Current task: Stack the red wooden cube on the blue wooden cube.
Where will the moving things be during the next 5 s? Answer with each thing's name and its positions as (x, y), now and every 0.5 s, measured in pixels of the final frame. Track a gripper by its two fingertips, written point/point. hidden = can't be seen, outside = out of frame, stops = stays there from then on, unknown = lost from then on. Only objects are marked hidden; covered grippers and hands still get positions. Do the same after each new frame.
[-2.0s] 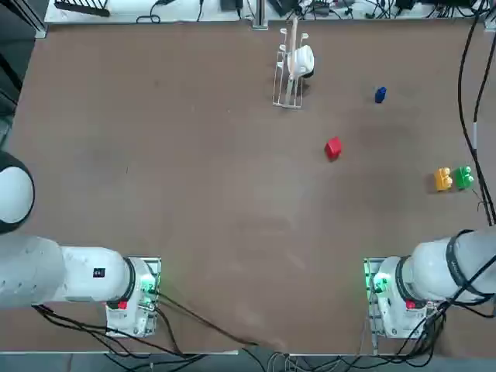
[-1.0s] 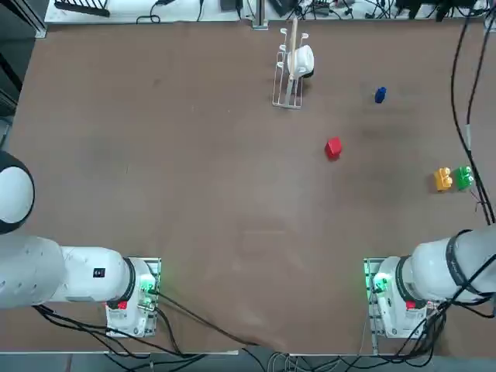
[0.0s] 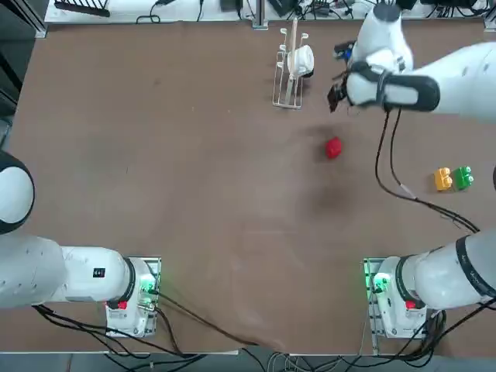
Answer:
red wooden cube: (333, 147) (334, 148) (334, 149) (334, 150) (334, 150) (336, 143) (352, 111) (379, 87) (397, 75) (398, 76) (393, 79)
right gripper: (332, 112)/(353, 110) (329, 127)/(349, 126) (326, 142)/(346, 141) (323, 154)/(343, 153) (324, 154)/(340, 153) (326, 146)/(343, 145) (343, 114)/(360, 113) (369, 89)/(386, 88) (387, 77)/(404, 76) (388, 77)/(404, 77) (384, 80)/(400, 80)

